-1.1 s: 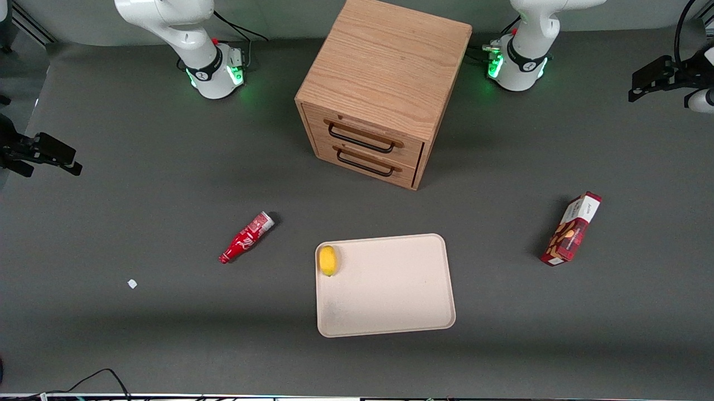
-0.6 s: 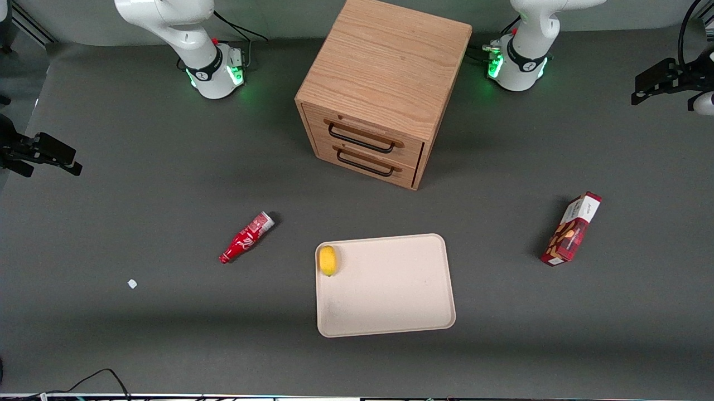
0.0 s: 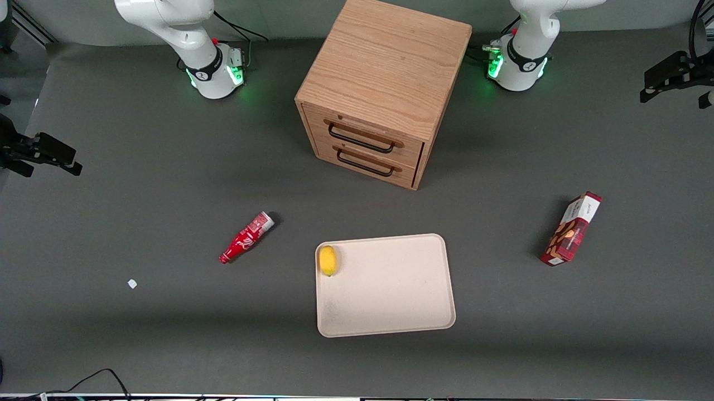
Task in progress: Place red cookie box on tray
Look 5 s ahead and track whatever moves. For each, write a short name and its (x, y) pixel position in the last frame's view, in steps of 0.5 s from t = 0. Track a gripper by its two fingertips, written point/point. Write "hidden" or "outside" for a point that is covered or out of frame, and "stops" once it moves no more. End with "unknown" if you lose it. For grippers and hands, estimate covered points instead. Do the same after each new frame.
red cookie box: (571, 228) (571, 228) (571, 228) (571, 228) (570, 228) (568, 228) (588, 218) (598, 182) (520, 184) (469, 228) (450, 263)
gripper: (642, 99)/(696, 105) (640, 128)/(685, 147) (580, 192)/(609, 211) (564, 214)/(592, 231) (558, 223)/(580, 236) (562, 227)/(569, 232) (582, 224)/(589, 228) (601, 180)/(610, 183) (510, 183)/(519, 184) (449, 236)/(458, 235) (441, 267)/(449, 266)

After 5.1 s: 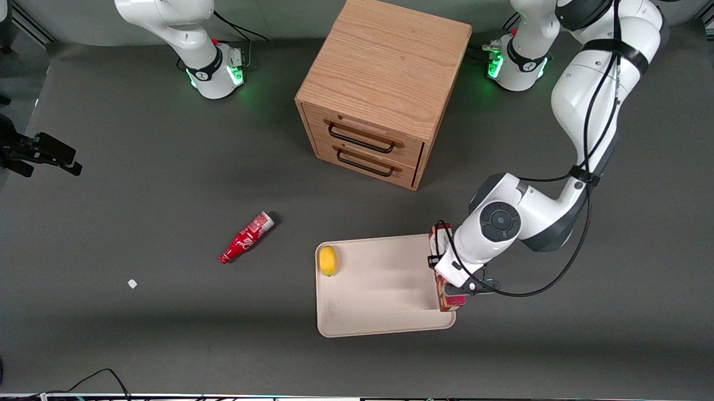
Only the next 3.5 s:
gripper: (441, 268)/(449, 268) (440, 272)/(447, 272) (435, 272)/(445, 271) (428, 274)/(459, 270) (448, 241)/(485, 233) (568, 166)/(615, 161) (616, 102)/(666, 102) (625, 93)/(675, 94)

